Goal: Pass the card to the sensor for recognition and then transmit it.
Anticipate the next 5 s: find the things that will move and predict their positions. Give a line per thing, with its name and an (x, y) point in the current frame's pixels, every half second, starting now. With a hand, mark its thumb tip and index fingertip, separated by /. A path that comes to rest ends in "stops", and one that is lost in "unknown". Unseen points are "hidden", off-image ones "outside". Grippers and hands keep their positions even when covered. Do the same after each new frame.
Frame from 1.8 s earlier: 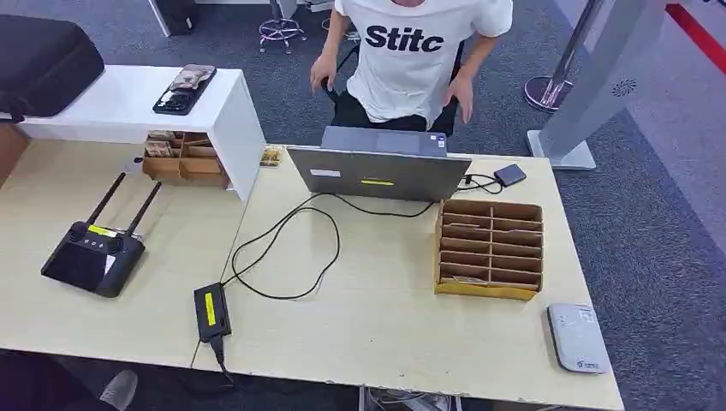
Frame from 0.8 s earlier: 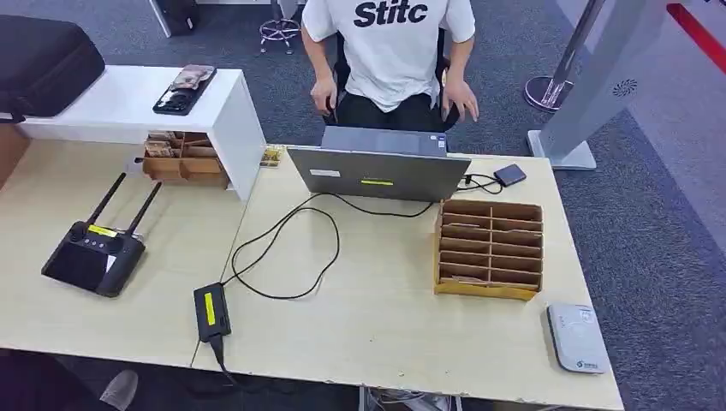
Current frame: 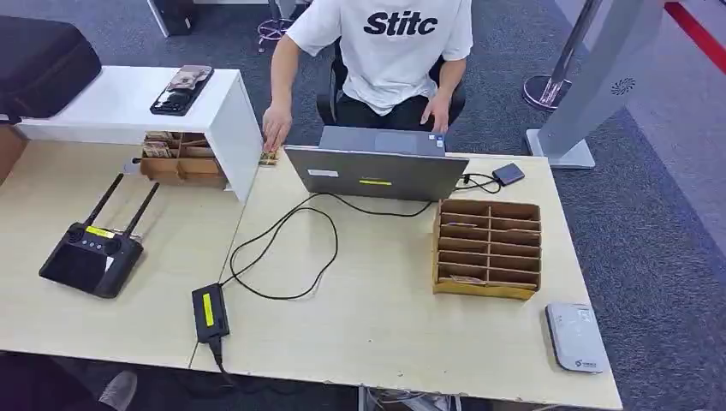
yellow printed card: (269, 156) hidden hidden hidden hidden hidden hidden (348, 125) (461, 101) (506, 124) (497, 137)
robot hand: outside outside outside (598, 310)/(724, 295) (546, 272)/(646, 207) (526, 253)/(606, 175) (515, 239)/(576, 157) (500, 172)/(538, 87) (506, 145)/(538, 69) (505, 141)/(537, 66) (509, 134)/(540, 62)
human hand on the left: (279, 144)/(270, 151) (288, 145)/(277, 151) (297, 146)/(284, 150) (306, 148)/(292, 150) (306, 148)/(292, 150) (306, 148)/(293, 150) (306, 148)/(293, 150) (344, 121)/(342, 119) (438, 98)/(451, 86) (484, 114)/(500, 109) (488, 120)/(503, 117)
human hand on the right: (422, 121)/(434, 133) (417, 123)/(430, 134) (412, 125)/(426, 134) (407, 126)/(422, 135) (411, 127)/(427, 135) (413, 127)/(428, 135) stops

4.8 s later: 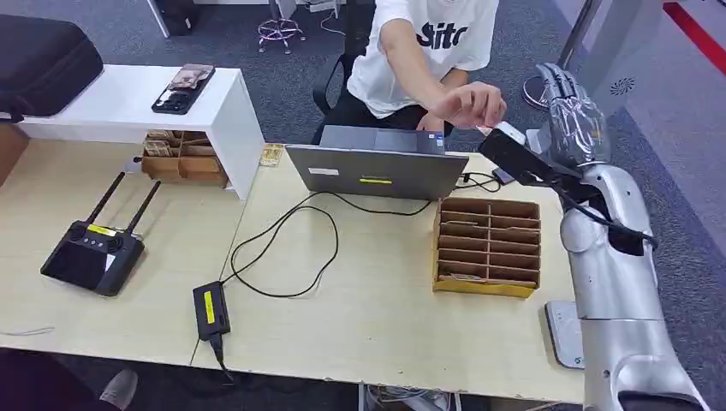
yellow printed card: (497, 137) hidden hidden hidden hidden (541, 110) (544, 110) (607, 120) (635, 160) (632, 210) (624, 248)
robot hand: (505, 140)/(538, 65) (514, 126)/(543, 59) (516, 124)/(542, 59) (516, 124)/(542, 59) (529, 121)/(541, 86) (540, 118)/(545, 94) (544, 118)/(549, 95) (607, 126)/(614, 103) (639, 166)/(644, 146) (633, 215)/(639, 198) (622, 253)/(632, 238)
human hand on the left: (481, 123)/(496, 123) (499, 117)/(515, 109) (503, 116)/(518, 108) (503, 116)/(517, 108) (497, 107)/(512, 101) (468, 89)/(479, 87) (404, 117)/(403, 125) (399, 126)/(402, 132) stops

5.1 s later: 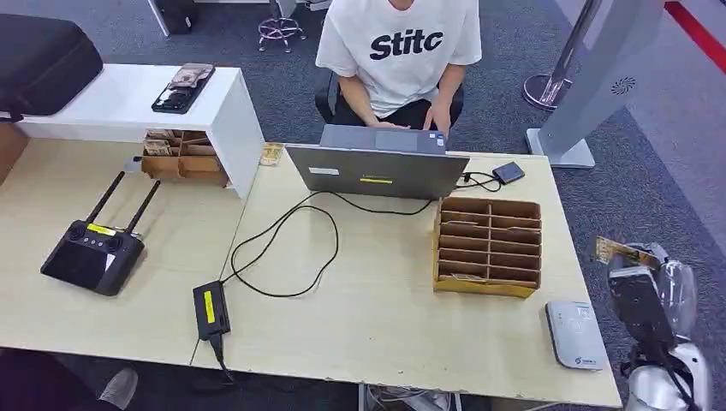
yellow printed card: (622, 254) (624, 266) (622, 287) (614, 303) (605, 313) (602, 314) (601, 312) (602, 301) (613, 203) (568, 148) (512, 79)
robot hand: (619, 259)/(630, 244) (621, 270)/(633, 257) (619, 293)/(632, 280) (611, 308)/(624, 295) (600, 318)/(615, 307) (597, 320)/(613, 309) (596, 318)/(612, 306) (596, 308)/(610, 294) (604, 203)/(614, 187) (564, 144)/(573, 127) (509, 84)/(516, 61)
human hand on the left: (403, 126)/(405, 131) (402, 126)/(405, 131) (400, 125)/(405, 131) (399, 125)/(405, 131) (399, 125)/(405, 131) (399, 125)/(405, 131) (400, 125)/(405, 131) (400, 125)/(405, 131) (400, 125)/(405, 131) (400, 126)/(405, 131) (414, 108)/(405, 117)

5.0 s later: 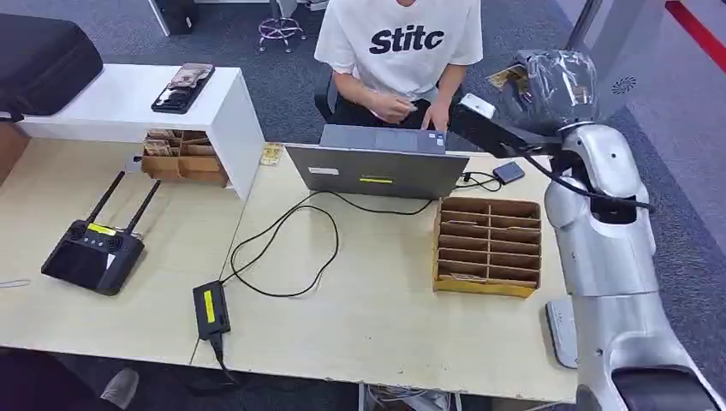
yellow printed card: (512, 79) (506, 73) (509, 82) (499, 79) (400, 103) (272, 146) (270, 150) (269, 155) (272, 156) stops
robot hand: (509, 84)/(516, 61) (506, 82)/(506, 56) (509, 91)/(508, 67) (508, 94)/(506, 58) (506, 101)/(505, 41) (506, 116)/(511, 47) (505, 149)/(524, 75) (503, 181)/(536, 103) (511, 201)/(546, 132) (522, 218)/(555, 162) (526, 228)/(556, 178)
human hand on the left: (414, 108)/(405, 117) (465, 90)/(481, 72) (493, 98)/(503, 91) (486, 94)/(493, 85) (397, 103)/(395, 99) (284, 129)/(274, 134) (284, 136)/(274, 141) (284, 143)/(274, 148) (284, 144)/(275, 149) (285, 143)/(275, 148) (303, 139)/(292, 145)

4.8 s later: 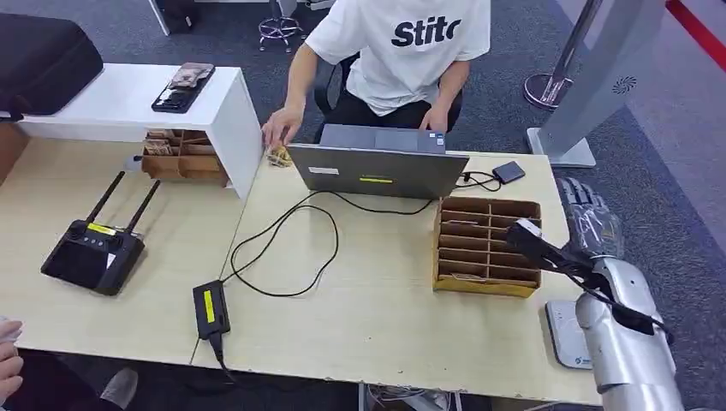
yellow printed card: hidden hidden hidden hidden hidden hidden hidden hidden (525, 214) (525, 180) (525, 145)
robot hand: (529, 228)/(560, 179) (522, 227)/(550, 176) (516, 225)/(541, 173) (512, 222)/(535, 169) (508, 224)/(530, 172) (509, 233)/(525, 183) (513, 234)/(524, 195) (517, 230)/(523, 207) (520, 214)/(524, 199) (521, 178)/(528, 162) (522, 143)/(532, 125)
human hand on the left: (286, 143)/(275, 148) (328, 134)/(319, 141) (370, 124)/(363, 133) (385, 106)/(380, 116) (383, 114)/(379, 121) (382, 125)/(379, 132) (382, 125)/(379, 132) (382, 125)/(379, 132) (395, 125)/(396, 127) (427, 124)/(437, 115) (459, 123)/(479, 103)
bystander's hand: (0, 321)/(19, 325) outside outside (0, 335)/(9, 337) (1, 336)/(19, 340) (2, 339)/(24, 344) outside outside outside outside outside

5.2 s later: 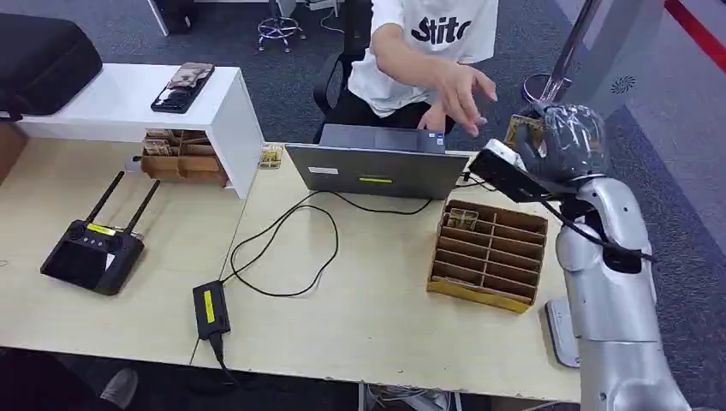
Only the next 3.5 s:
yellow printed card: (525, 132) (499, 121) (474, 110) (407, 122) (330, 139) (267, 156) (267, 162) hidden
robot hand: (522, 128)/(533, 110) (498, 124)/(503, 99) (474, 120)/(472, 88) (464, 111)/(472, 64) (458, 101)/(480, 37) (468, 92)/(506, 10) (517, 133)/(587, 31) (544, 197)/(672, 105)
human hand on the left: (472, 123)/(496, 99) (463, 118)/(480, 99) (454, 114)/(465, 100) (399, 126)/(402, 117) (332, 141)/(327, 138) (279, 153)/(267, 156) (281, 159)/(270, 166) (280, 160)/(269, 168)

